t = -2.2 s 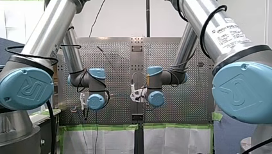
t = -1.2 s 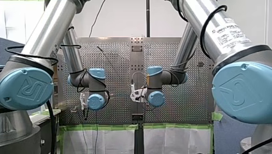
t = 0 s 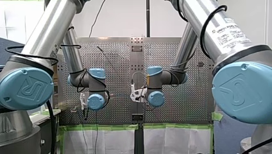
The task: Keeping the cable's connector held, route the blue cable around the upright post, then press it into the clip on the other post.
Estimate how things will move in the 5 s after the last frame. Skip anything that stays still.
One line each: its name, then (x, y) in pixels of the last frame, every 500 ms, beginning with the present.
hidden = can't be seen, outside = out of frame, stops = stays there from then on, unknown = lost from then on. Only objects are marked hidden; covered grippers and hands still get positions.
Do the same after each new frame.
blue cable with connector: (97, 117) (97, 117) (97, 117) (97, 117) (97, 117) (97, 118) (96, 119) (97, 119) (97, 119) (96, 113) (96, 106)
robot's left gripper: (107, 94) (107, 94) (107, 94) (107, 94) (107, 94) (107, 100) (107, 100) (107, 100) (109, 99) (109, 92) (106, 83)
robot's right gripper: (146, 91) (146, 91) (146, 91) (146, 91) (146, 91) (146, 91) (145, 91) (146, 108) (148, 107) (143, 92) (139, 69)

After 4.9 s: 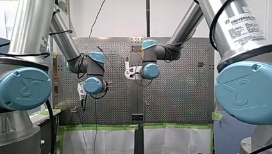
blue cable with connector: (96, 107) (96, 100) (95, 96) (94, 97) (92, 98) (91, 99) (88, 97) (79, 96) (77, 96) (80, 99) (89, 103)
robot's left gripper: (106, 86) (106, 69) (103, 54) (100, 52) (95, 43) (94, 37) (91, 37) (89, 42) (91, 50) (92, 56) (95, 59)
robot's right gripper: (140, 74) (139, 63) (137, 62) (134, 55) (133, 45) (133, 37) (131, 39) (130, 43) (131, 50) (131, 58) (132, 68)

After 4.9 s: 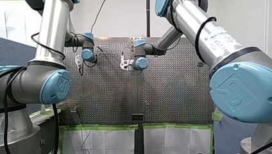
blue cable with connector: (87, 102) (94, 106) (98, 106) (100, 105) (101, 105) (103, 104) (103, 101) (104, 99) (104, 97) (105, 95) (105, 94)
robot's right gripper: (131, 65) (132, 71) (132, 77) (133, 84) (135, 97) (136, 109) (142, 124) (147, 133) (151, 136) (157, 141) (161, 134)

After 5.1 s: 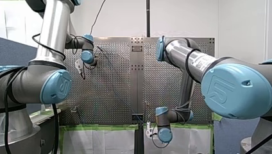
robot's right gripper: (161, 132) (162, 123) (164, 117) (163, 110) (163, 117) stops

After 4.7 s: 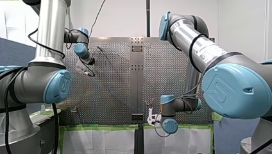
blue cable with connector: (105, 91) (105, 91) (105, 90) (105, 89) (105, 87) stops
robot's left gripper: (93, 62) (94, 63) (94, 59) (95, 56) (93, 48) (96, 38) (98, 36) (96, 39) (97, 42) (94, 44) (94, 44)

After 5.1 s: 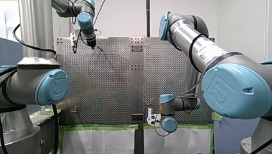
robot's left gripper: (94, 44) (104, 46) (113, 52) (112, 58) (111, 60) (109, 62) (107, 66) (108, 70) (108, 72) (108, 80) (108, 86)

